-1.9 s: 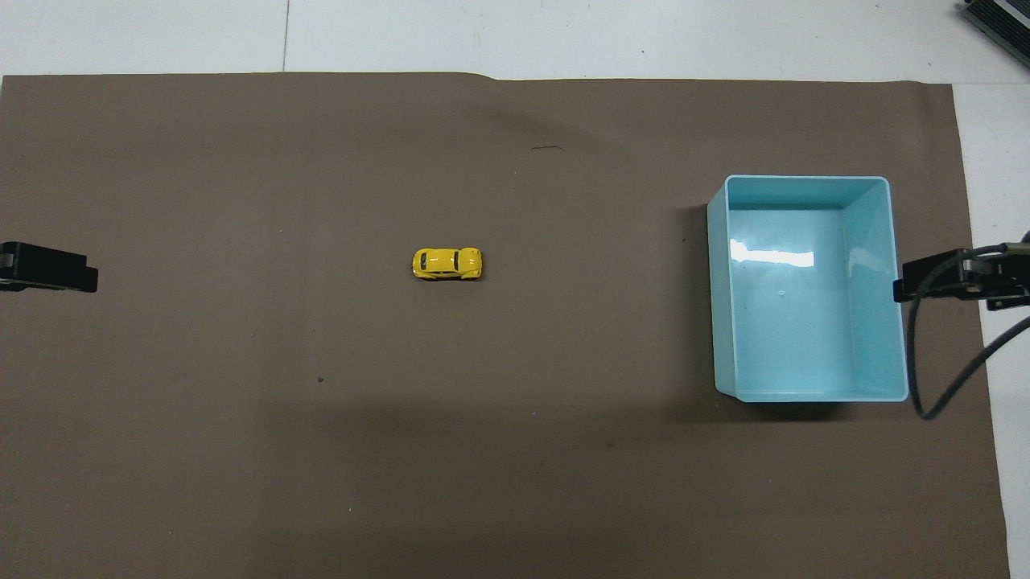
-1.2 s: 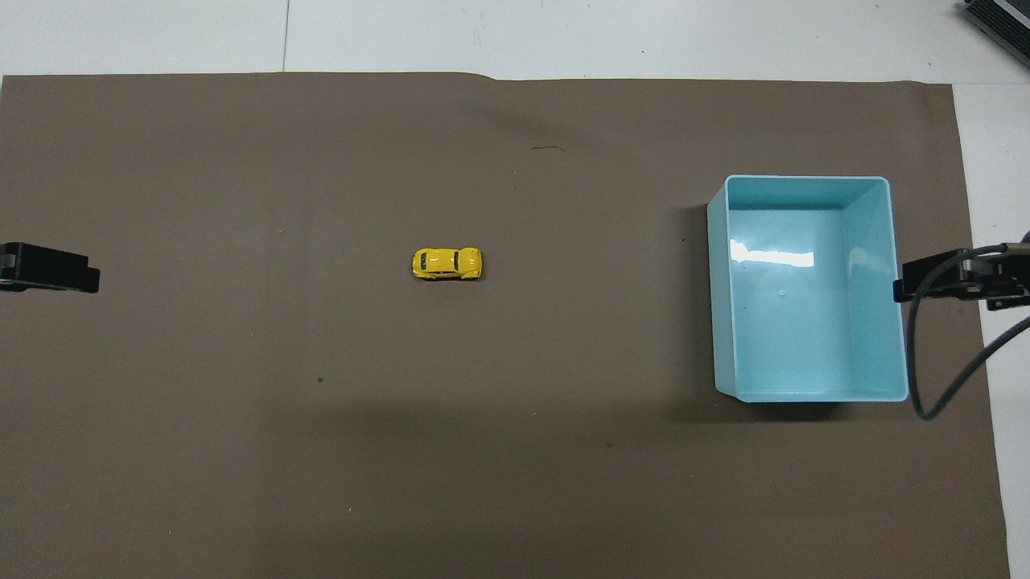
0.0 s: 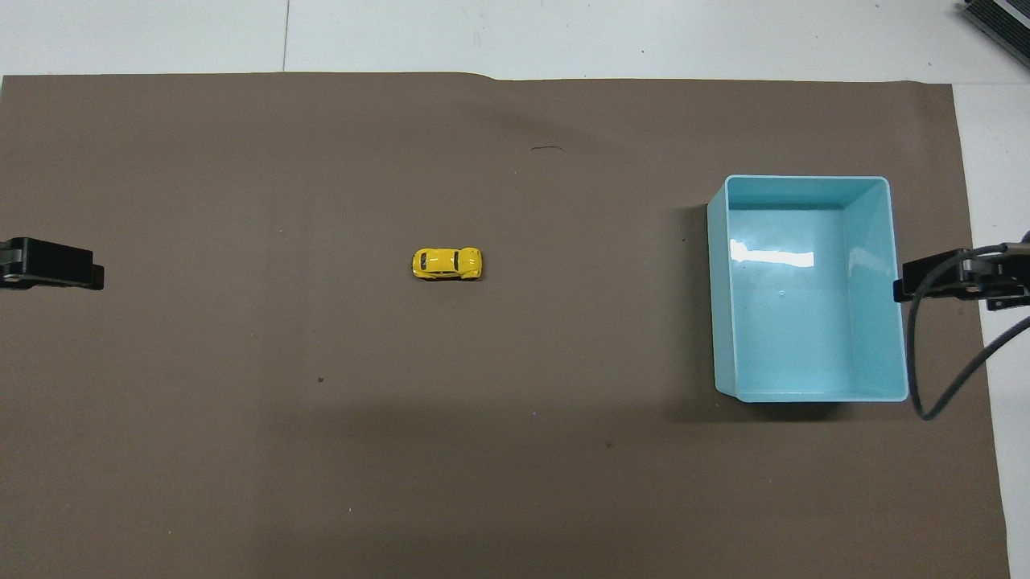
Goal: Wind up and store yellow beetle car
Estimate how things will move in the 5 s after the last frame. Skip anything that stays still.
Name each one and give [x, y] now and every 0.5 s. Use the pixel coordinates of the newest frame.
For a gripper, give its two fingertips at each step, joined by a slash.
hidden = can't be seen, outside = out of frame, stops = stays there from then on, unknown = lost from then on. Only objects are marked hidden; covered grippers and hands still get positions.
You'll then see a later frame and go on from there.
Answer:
robot's left gripper: [92, 277]/outside [89, 259]/outside [90, 248]/[14, 316] [85, 248]/[26, 331] [75, 245]/[33, 336] [112, 242]/[83, 328] [164, 219]/[152, 297] [263, 216]/[261, 286] [342, 215]/[352, 277] [382, 202]/[398, 262] [421, 224]/[436, 280]

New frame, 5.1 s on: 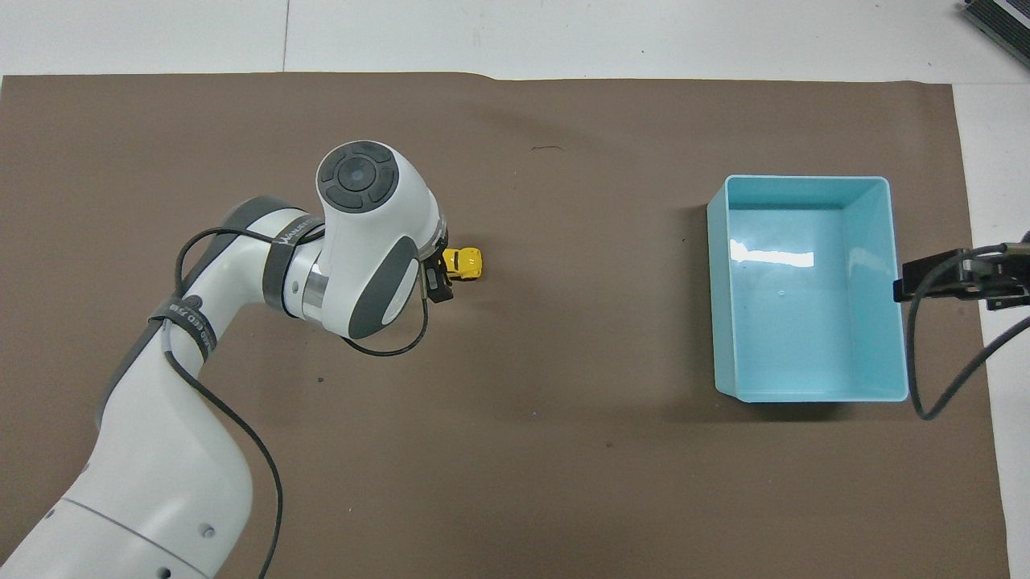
yellow beetle toy car: [447, 264] [447, 264] [448, 265] [446, 267] [429, 269] [351, 267] [324, 266] [326, 265] [382, 265] [569, 259] [666, 250]
robot's left gripper: [427, 226]/[442, 281] [437, 227]/[452, 280] [443, 243]/[455, 290] [448, 254]/[453, 280] [427, 255]/[432, 280] [348, 253]/[348, 279] [318, 250]/[318, 275] [317, 249]/[319, 275] [309, 221]/[312, 275] [298, 208]/[302, 265] [298, 207]/[302, 264]

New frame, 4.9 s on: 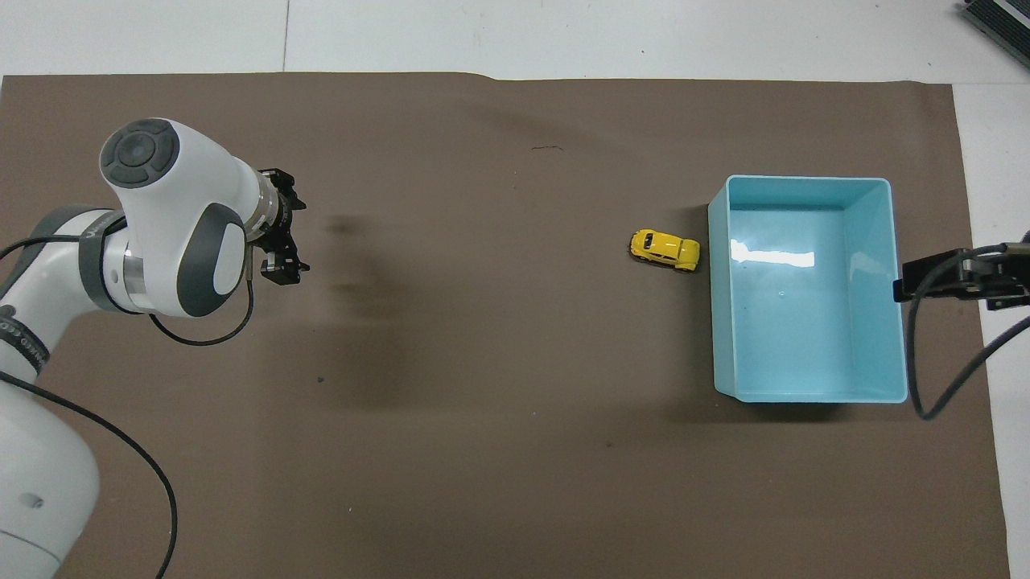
robot's left gripper: [298, 208]/[302, 265] [284, 184]/[290, 243] [268, 168]/[263, 232] [245, 177]/[209, 235] [240, 194]/[179, 229] [207, 208]/[136, 223] [193, 218]/[116, 222] [158, 231]/[73, 232] [109, 256]/[11, 256] [111, 275]/[16, 268] [106, 273]/[13, 270]
robot's right gripper: [989, 298]/[902, 291] [989, 298]/[902, 291] [989, 298]/[902, 291] [989, 298]/[902, 291] [990, 311]/[902, 303] [979, 306]/[891, 299] [923, 286]/[840, 259] [853, 279]/[786, 233] [803, 274]/[757, 219] [734, 266]/[715, 206] [687, 270]/[687, 212]

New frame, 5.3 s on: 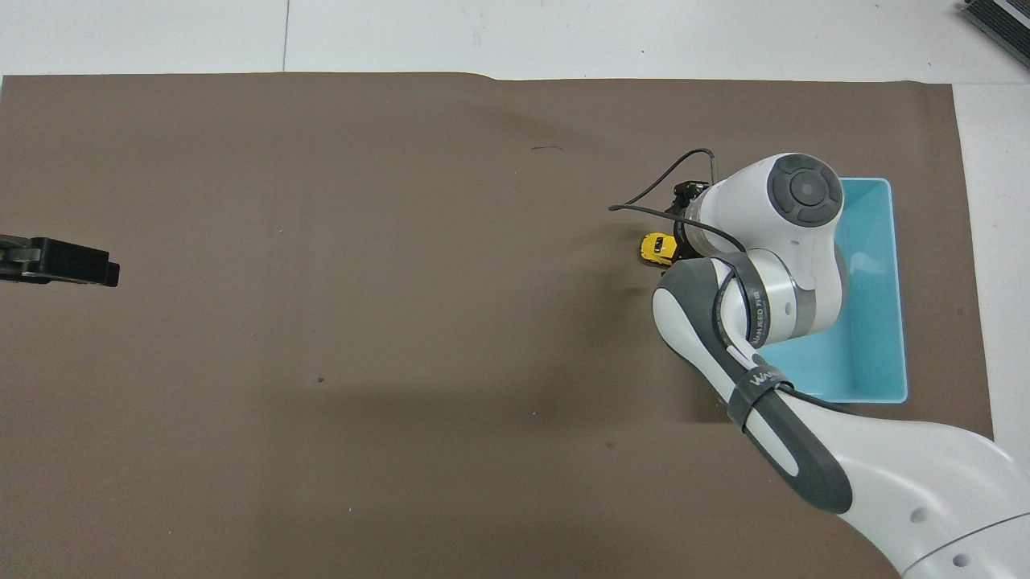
yellow beetle toy car: [674, 253] [674, 253] [674, 253] [674, 253] [666, 250] [651, 246] [640, 243] [656, 241] [676, 241] [699, 239] [743, 240]
robot's right gripper: [668, 272]/[670, 215] [661, 269]/[663, 214] [665, 270]/[668, 216] [672, 267]/[675, 217] [667, 258]/[669, 229] [640, 256]/[640, 228] [637, 252]/[636, 225] [659, 248]/[648, 220] [682, 255]/[663, 229] [707, 256]/[679, 235] [756, 255]/[723, 239]

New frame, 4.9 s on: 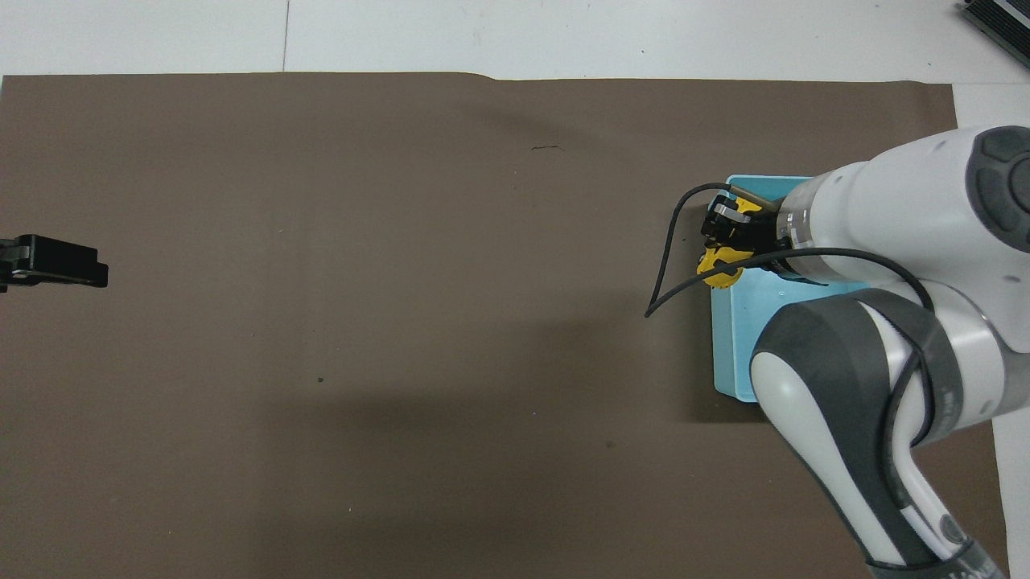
yellow beetle toy car: [732, 241] [792, 236] [846, 239] [872, 247] [877, 254] [841, 253] [821, 263] [803, 279] [796, 299] [792, 312] [787, 316]
robot's right gripper: [746, 257]/[715, 240] [803, 248]/[769, 236] [864, 247]/[828, 241] [906, 256]/[869, 253] [895, 261]/[858, 260] [858, 258]/[825, 259] [839, 262]/[808, 264] [816, 278]/[787, 280] [809, 304]/[781, 306] [804, 315]/[777, 317] [801, 320]/[774, 322]

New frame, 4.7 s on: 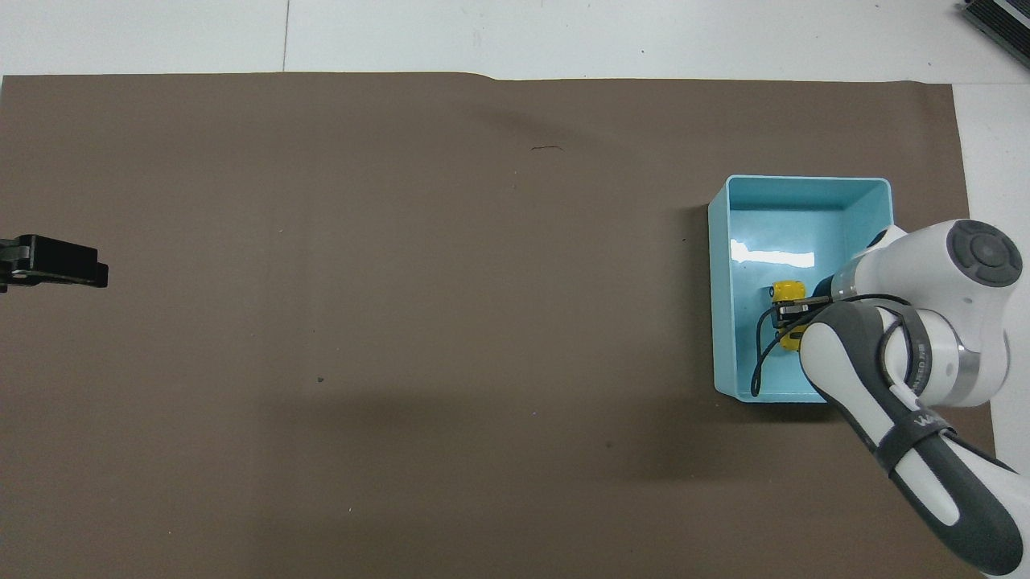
robot's right gripper: [803, 318]/[776, 320] [803, 317]/[767, 320] [816, 288]/[759, 294] [848, 260]/[787, 266] [893, 247]/[825, 250] [941, 263]/[867, 256] [994, 284]/[912, 271] outside/[947, 281] outside/[978, 285] outside/[978, 283] outside/[973, 281]

